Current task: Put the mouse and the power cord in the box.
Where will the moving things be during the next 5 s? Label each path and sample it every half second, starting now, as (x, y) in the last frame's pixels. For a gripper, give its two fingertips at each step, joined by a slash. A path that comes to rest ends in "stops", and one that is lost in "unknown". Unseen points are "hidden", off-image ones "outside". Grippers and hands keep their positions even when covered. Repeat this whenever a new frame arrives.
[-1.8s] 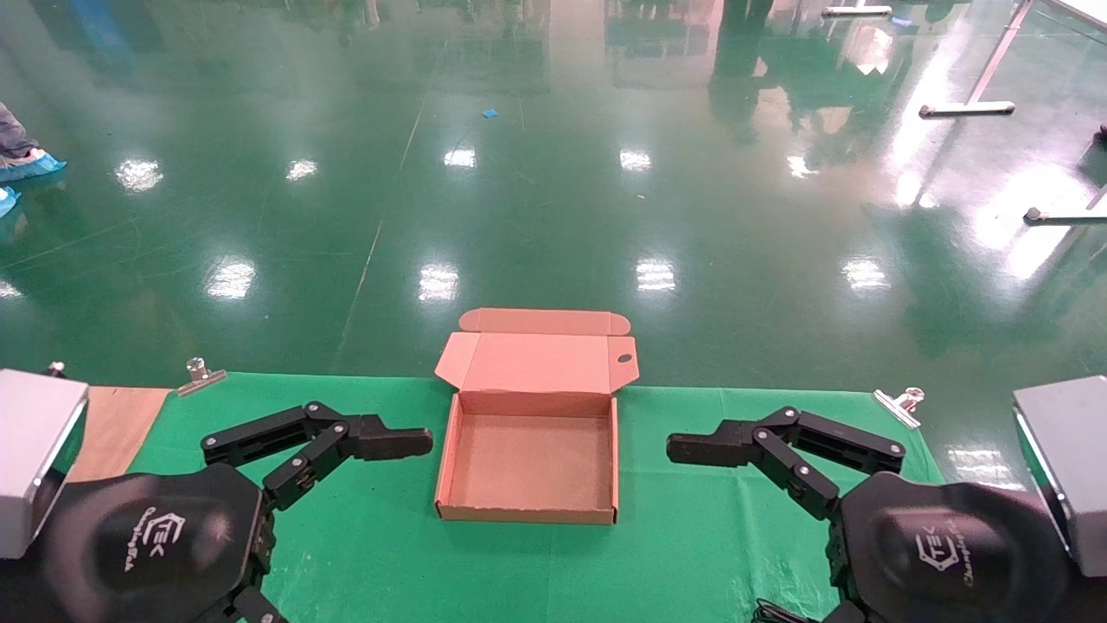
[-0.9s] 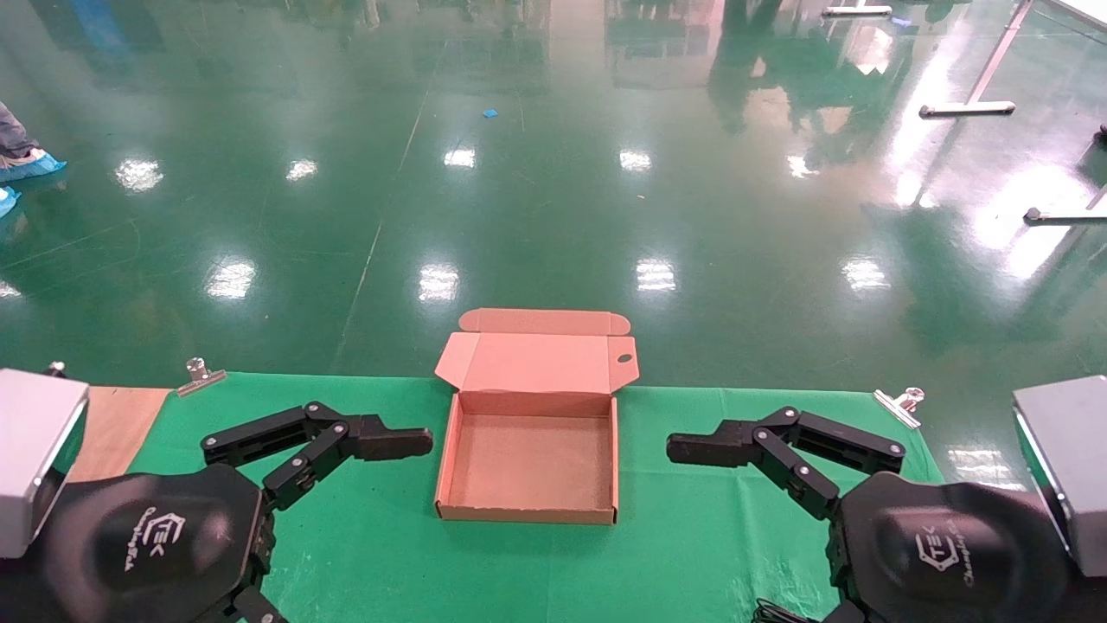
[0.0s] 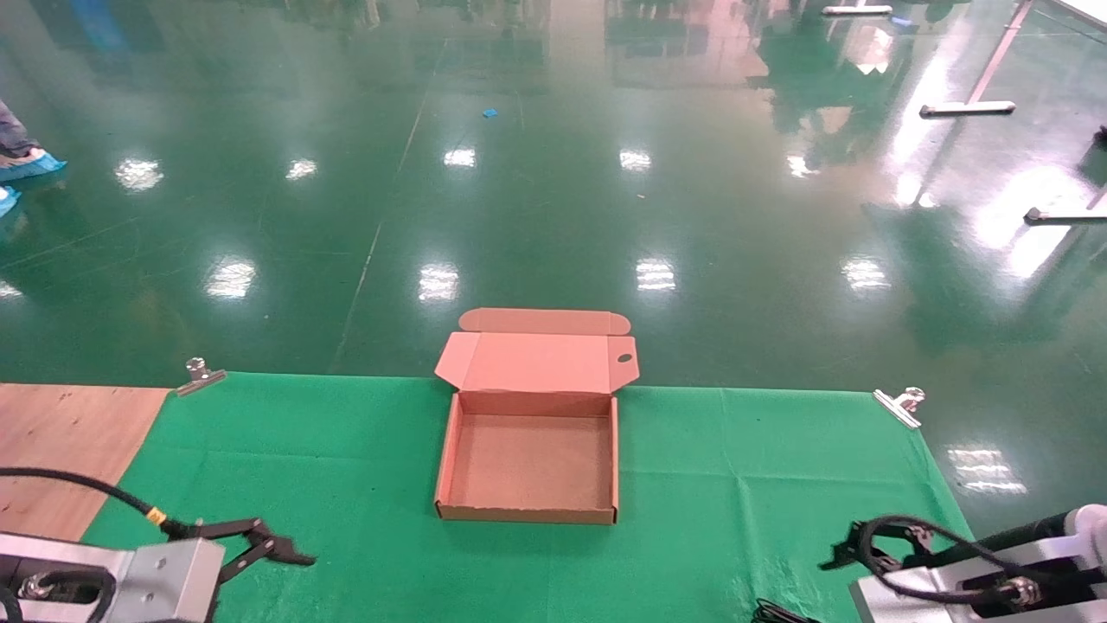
black wired mouse: (789, 618) (789, 618) (789, 618) (789, 618) (789, 618) (789, 618) (789, 618) (792, 621) (853, 602) (770, 506) (700, 443)
bundled black power cord: hidden hidden hidden hidden hidden hidden hidden hidden (227, 616) (287, 519) (382, 422)
robot's left gripper: outside/(313, 574) outside outside outside outside outside outside outside outside (242, 527)/(250, 512) (339, 422)/(346, 408)
robot's right gripper: outside/(830, 611) outside/(835, 592) outside/(809, 593) outside/(808, 599) outside/(802, 599) outside/(797, 602) outside/(806, 612) outside (811, 590)/(808, 583) (775, 482)/(772, 476) (698, 401)/(696, 395)

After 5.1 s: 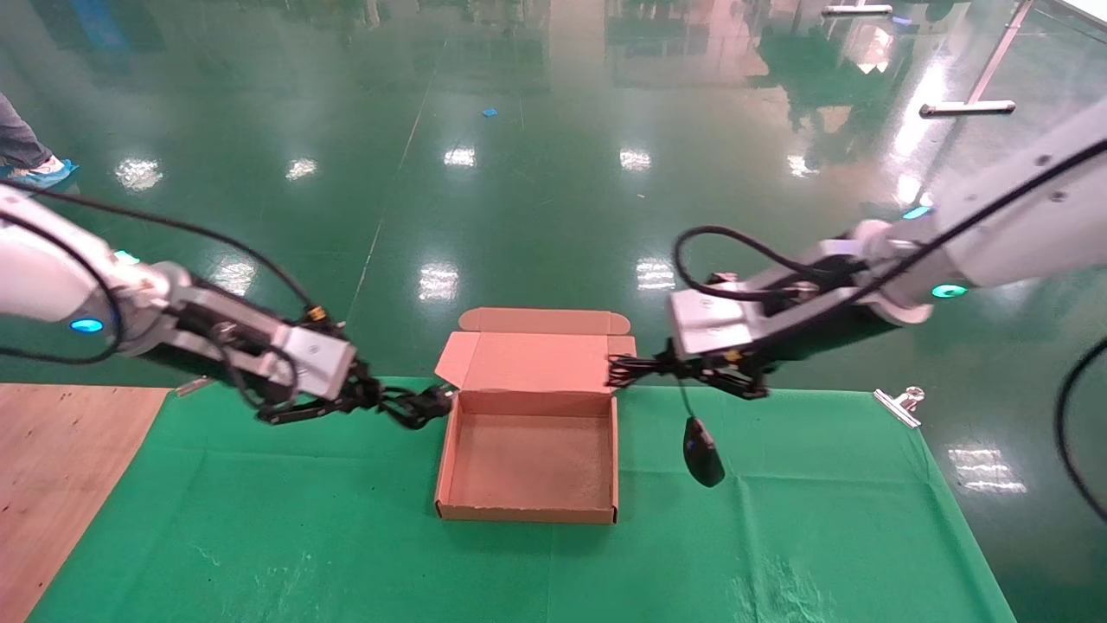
black wired mouse: (688, 433) (613, 414) (614, 400) (663, 423) (668, 430) (648, 428) (607, 430) (547, 440) (498, 448) stops
bundled black power cord: (401, 403) (453, 397) (505, 360) (556, 411) (562, 440) (557, 453) stops
robot's left gripper: (359, 410)/(365, 396) (419, 387)/(424, 375) (471, 357)/(474, 345) (524, 411)/(527, 401) (523, 439)/(526, 428) (526, 445)/(530, 428) (485, 432)/(489, 395) (391, 435)/(383, 375) (320, 466)/(310, 401) (342, 504)/(336, 441) (368, 518)/(362, 456)
robot's right gripper: (680, 391)/(678, 385) (623, 377)/(621, 371) (633, 369)/(631, 363) (666, 382)/(664, 376) (671, 390)/(670, 384) (664, 396)/(662, 390) (620, 380)/(618, 374) (546, 398)/(544, 392) (492, 407)/(491, 402) (541, 442)/(540, 437) (549, 453)/(547, 444)

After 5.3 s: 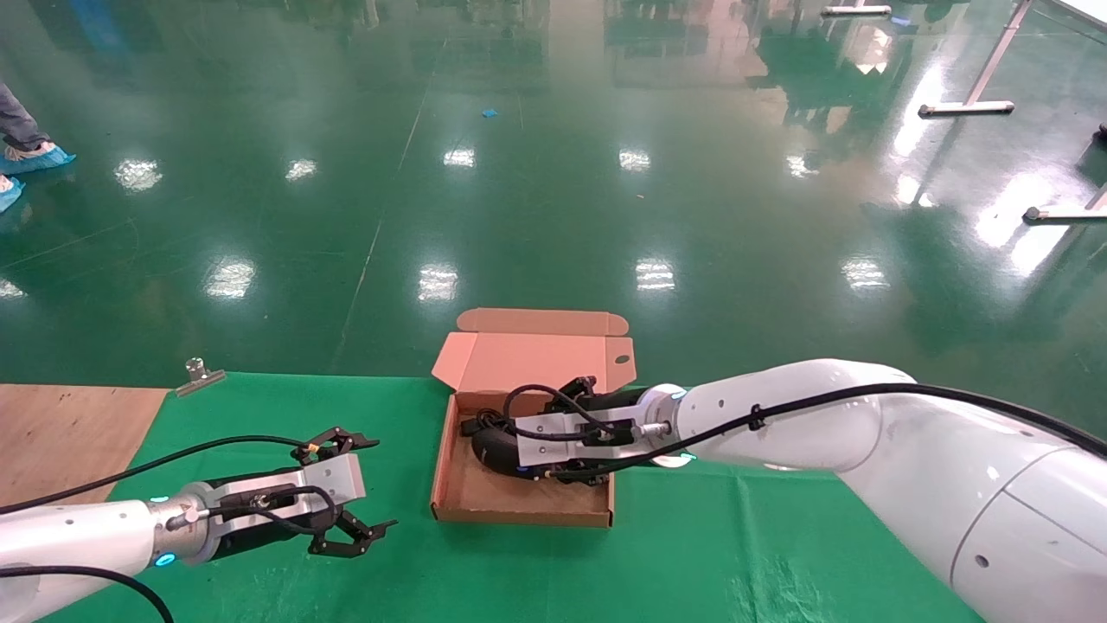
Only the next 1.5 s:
robot's left gripper: (383, 516)/(374, 455) (382, 517)/(374, 455) (386, 514)/(376, 452) (422, 483)/(402, 420)
robot's right gripper: (549, 458)/(546, 440) (553, 471)/(547, 427) (554, 486)/(547, 425) (531, 535)/(538, 463)

